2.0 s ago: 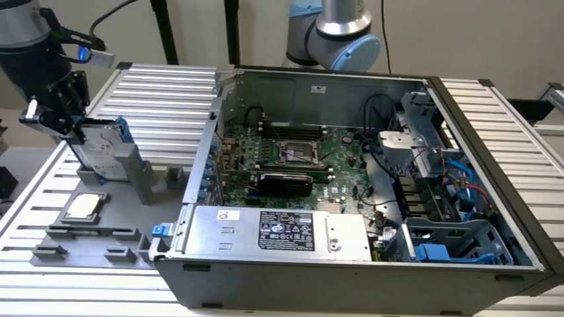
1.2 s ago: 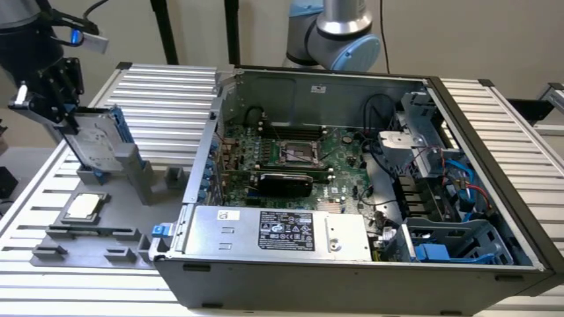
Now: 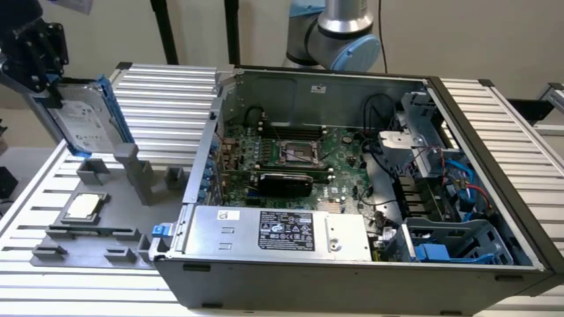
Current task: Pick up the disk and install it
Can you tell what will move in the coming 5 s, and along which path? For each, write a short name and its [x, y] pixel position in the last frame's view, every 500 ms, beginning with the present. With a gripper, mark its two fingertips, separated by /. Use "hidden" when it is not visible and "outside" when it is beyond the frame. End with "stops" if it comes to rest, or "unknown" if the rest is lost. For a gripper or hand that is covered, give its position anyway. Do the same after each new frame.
hard disk in blue caddy: [86, 119] [84, 109] [88, 102] [95, 95] [104, 87] [113, 79] [122, 70] [136, 67] [150, 65] [164, 63] [179, 62]
gripper: [62, 103]/[62, 103] [60, 92]/[60, 92] [64, 85]/[64, 85] [72, 77]/[72, 77] [81, 68]/[81, 68] [91, 58]/[91, 58] [101, 48]/[101, 48] [113, 40]/[113, 40] [127, 35]/[127, 35] [144, 34]/[144, 34] [161, 37]/[161, 37]

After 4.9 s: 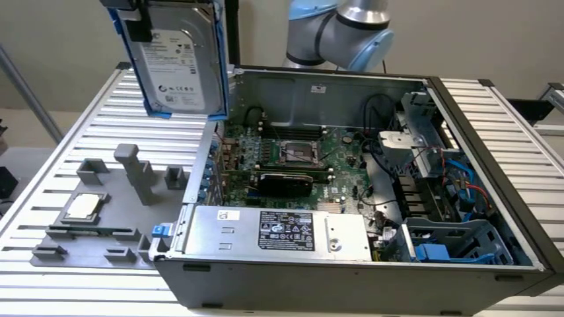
hard disk in blue caddy: [175, 62] [194, 65] [214, 69] [233, 73] [252, 77] [270, 81] [290, 86] [312, 91] [334, 98] [355, 104] [375, 109]
gripper: [158, 36]/[158, 36] [176, 40]/[176, 40] [195, 45]/[195, 45] [215, 49]/[215, 49] [235, 53]/[235, 53] [255, 58]/[255, 58] [275, 63]/[275, 63] [295, 68]/[295, 68] [315, 74]/[315, 74] [334, 80]/[334, 80] [354, 86]/[354, 86]

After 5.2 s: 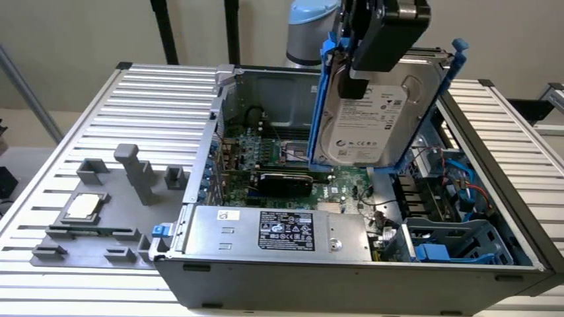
hard disk in blue caddy: [382, 112] [404, 119] [424, 126] [445, 134] [468, 144] [488, 155] [506, 165] [517, 171] stops
gripper: [362, 89]/[362, 89] [380, 97]/[380, 97] [399, 105]/[399, 105] [421, 113]/[421, 113] [445, 122]/[445, 122] [470, 130]/[470, 130] [495, 139]/[495, 139] [505, 145]/[505, 145] stops

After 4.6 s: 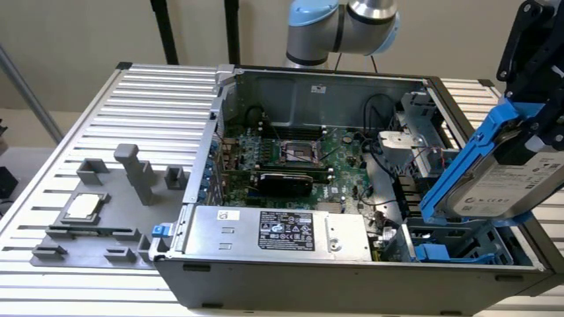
hard disk in blue caddy: [517, 172] [517, 173] [513, 177] [508, 184] [503, 189] [498, 194] [494, 197] [490, 201] [486, 203] [483, 206] [480, 209]
gripper: [505, 145]/[505, 145] [505, 146]/[505, 146] [503, 151]/[503, 151] [499, 158]/[499, 158] [496, 162]/[496, 162] [492, 169]/[492, 169] [489, 173]/[489, 173] [486, 176]/[486, 176] [484, 179]/[484, 179] [481, 181]/[481, 181] [478, 183]/[478, 183]

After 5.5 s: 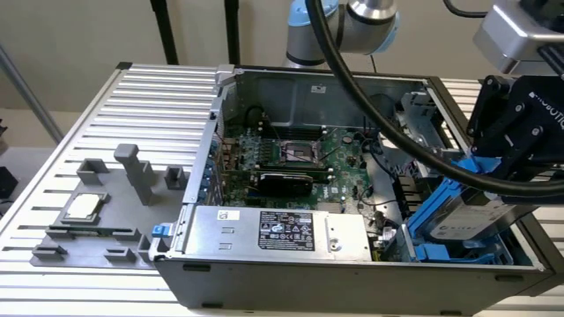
hard disk in blue caddy: [477, 211] [472, 215] [468, 219] [463, 224] [458, 227] [454, 231] [450, 233] [447, 236] [441, 241] [432, 250] [428, 254]
gripper: [475, 187]/[475, 187] [472, 191]/[472, 191] [469, 195]/[469, 195] [466, 199]/[466, 199] [462, 204]/[462, 204] [458, 209]/[458, 209] [453, 212]/[453, 212] [448, 213]/[448, 213] [445, 215]/[445, 215] [438, 180]/[466, 244] [438, 180]/[466, 244]

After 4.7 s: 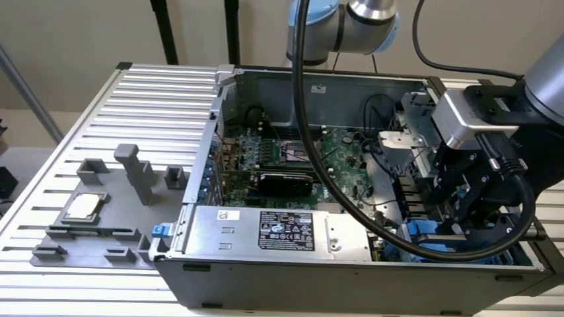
gripper: [438, 180]/[466, 244] [438, 180]/[466, 244] [438, 180]/[466, 244] [438, 180]/[466, 244] [438, 180]/[466, 244] [446, 214]/[446, 214] [454, 204]/[454, 204] [471, 198]/[471, 198] [489, 197]/[489, 197] [502, 199]/[502, 199] [497, 197]/[497, 197]

